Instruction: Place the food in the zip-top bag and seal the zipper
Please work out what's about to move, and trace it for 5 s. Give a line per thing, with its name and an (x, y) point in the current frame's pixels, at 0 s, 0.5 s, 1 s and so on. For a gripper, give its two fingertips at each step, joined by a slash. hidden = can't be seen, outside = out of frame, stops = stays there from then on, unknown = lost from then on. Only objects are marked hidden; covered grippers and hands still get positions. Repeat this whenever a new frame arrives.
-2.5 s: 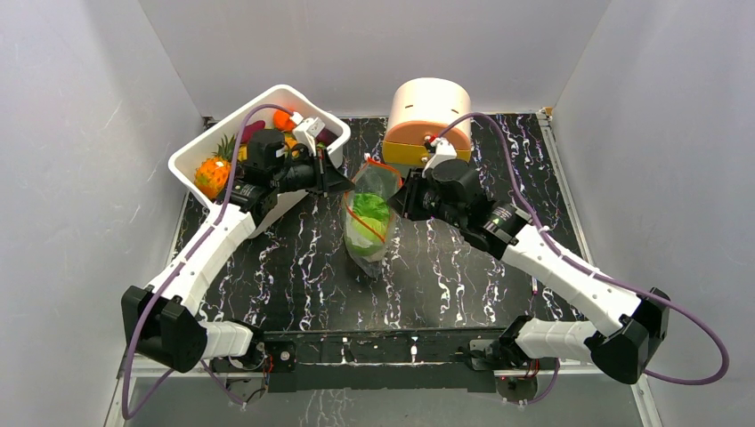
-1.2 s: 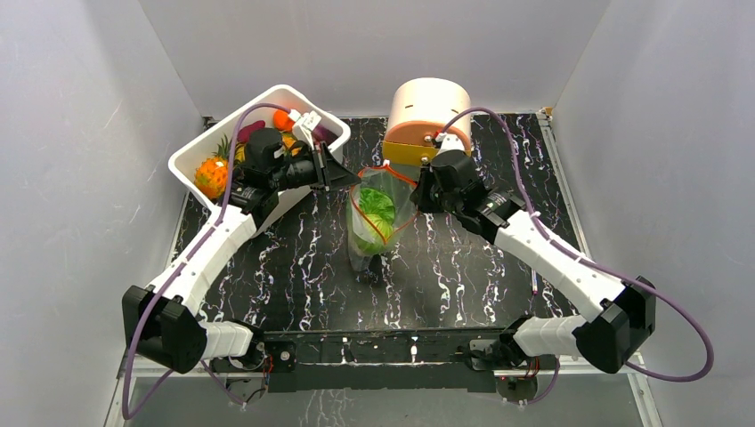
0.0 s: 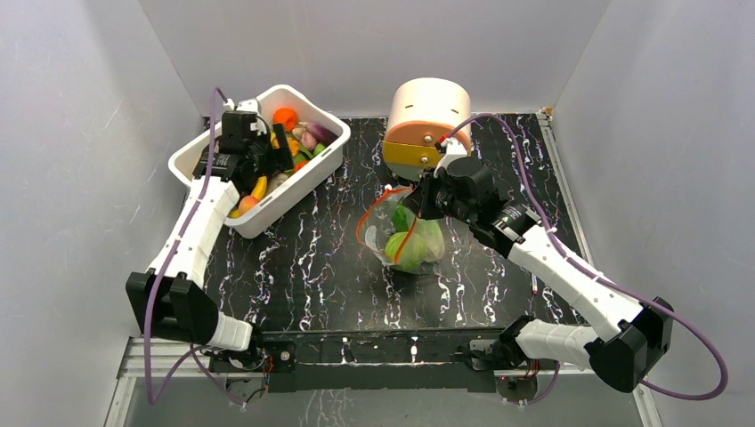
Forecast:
clear zip-top bag with red zipper: (401, 230) (396, 230) (394, 230) (394, 230) (393, 230) (384, 229) stops
dark purple plum: hidden hidden hidden hidden hidden (276, 163) (294, 170) (328, 187) (354, 206) (358, 218) (356, 230)
light green round cabbage: (405, 250) (399, 248) (396, 248) (396, 248) (395, 249) (386, 247) (380, 246) stops
green leafy vegetable with pale stalk: (416, 230) (409, 228) (406, 228) (406, 228) (405, 229) (396, 228) stops
robot's left gripper: (260, 167)/(289, 160) (238, 165)/(263, 159) (236, 172)/(260, 168) (240, 171)/(262, 167) (244, 170)/(262, 167) (245, 158)/(264, 153) (270, 165)/(286, 160) (305, 178)/(316, 176) (344, 200)/(353, 203) (354, 213)/(365, 216) (344, 208)/(363, 214)
robot's right gripper: (405, 201)/(405, 201) (404, 201)/(404, 201) (404, 200)/(404, 200) (403, 200)/(403, 200) (402, 200)/(402, 200) (401, 200)/(401, 200) (390, 196)/(390, 196) stops

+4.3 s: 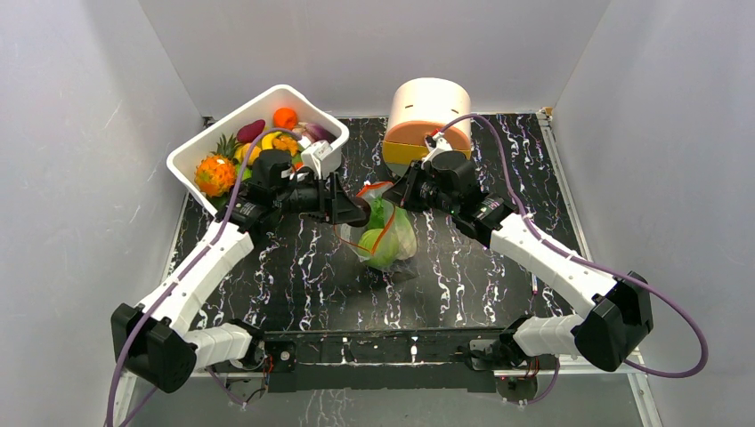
dark purple plum: (359, 212) (357, 226) (355, 233) (360, 231) (369, 214) (374, 206) (381, 215) (372, 223) stops
light green round cabbage: (376, 245) (378, 244) (378, 246) (377, 243) (381, 234) (383, 234) (393, 242) stops
green leafy vegetable with pale stalk: (390, 228) (392, 228) (392, 228) (392, 225) (393, 215) (396, 213) (408, 226) stops
robot's left gripper: (354, 213)/(365, 216) (343, 208)/(362, 213) (339, 205)/(352, 210) (357, 204)/(357, 204) (358, 190)/(358, 190) (357, 179)/(357, 179) (327, 167)/(351, 171) (279, 155)/(315, 160) (226, 140)/(260, 147) (200, 144)/(233, 156) (219, 152)/(243, 162)
robot's right gripper: (384, 194)/(384, 194) (385, 194)/(385, 194) (383, 196)/(383, 196) (386, 204)/(392, 205) (399, 200)/(399, 200) (406, 196)/(406, 196) (404, 202)/(404, 202) stops

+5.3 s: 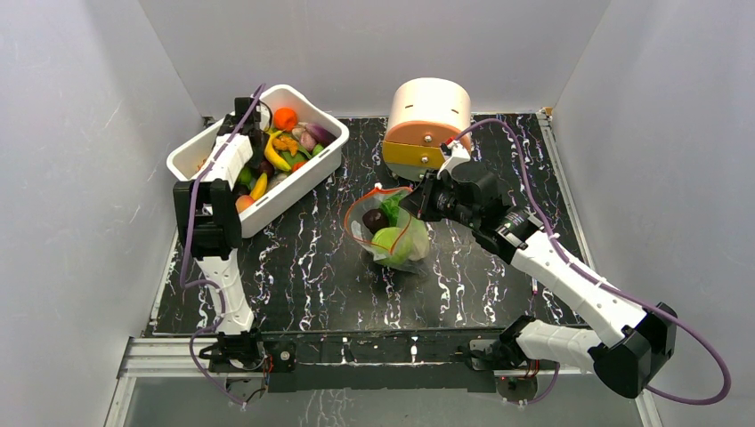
clear zip-top bag with red zipper: (388, 229) (390, 230) (392, 230) (394, 231) (393, 233) (386, 233) (372, 227) stops
dark purple plum: (375, 221) (377, 221) (379, 220) (381, 220) (380, 222) (371, 222) (356, 217) (355, 217) hidden hidden hidden
orange toy pineapple: (217, 170) (217, 170) (219, 168) (221, 166) (238, 167) (275, 173) (314, 183) (331, 190) (337, 192) (343, 196) (343, 194)
light green round cabbage: (392, 244) (393, 245) (394, 245) (396, 244) (394, 247) (386, 247) (371, 241) (364, 240) (359, 237) (364, 235) (366, 239)
green leafy vegetable with pale stalk: (405, 225) (407, 229) (408, 228) (410, 228) (409, 230) (402, 230) (386, 223) stops
robot's left gripper: (220, 152)/(242, 161) (217, 146)/(234, 155) (225, 155)/(229, 157) (229, 143)/(235, 146) (247, 138)/(253, 139) (285, 146)/(290, 146) (324, 160)/(327, 161) (328, 154)/(330, 154) (330, 169)/(332, 170) (344, 169)/(347, 172) (338, 167)/(342, 170)
robot's right gripper: (401, 202)/(401, 202) (401, 200)/(401, 200) (404, 198)/(404, 198) (407, 200)/(407, 200) (406, 203)/(406, 203) (395, 204)/(395, 204) (379, 194)/(379, 194) (369, 193)/(369, 193) (365, 189)/(365, 189) (367, 189)/(367, 189) (369, 196)/(369, 196)

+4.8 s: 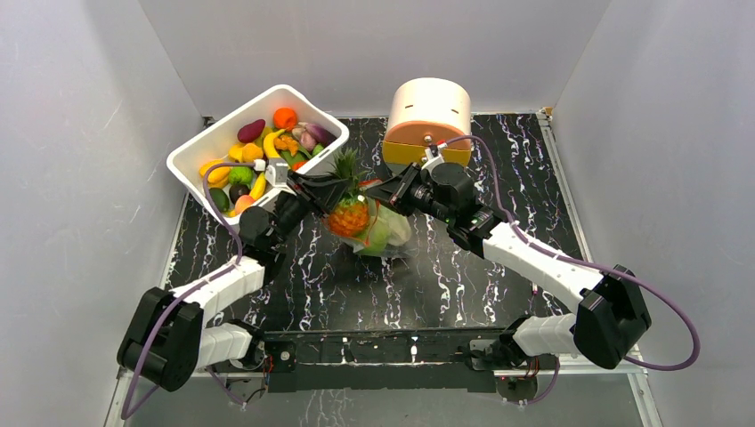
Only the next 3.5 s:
dark purple plum: hidden (344, 221) (351, 219) (360, 222) (363, 224) (362, 223) (364, 221) (368, 221)
orange toy pineapple: (348, 204) (338, 182) (302, 164) (257, 175) (231, 184) stops
light green round cabbage: (372, 235) (359, 245) (364, 244) (373, 247) (377, 249) stops
robot's left gripper: (346, 178)/(349, 180) (332, 151)/(336, 153) (303, 131)/(309, 133) (234, 144)/(240, 144) (222, 158)/(227, 158) (205, 160)/(224, 157) (212, 149)/(237, 144) (231, 142)/(252, 139)
robot's right gripper: (366, 191)/(366, 191) (371, 198)/(371, 198) (381, 199)/(381, 199) (386, 202)/(386, 202) stops

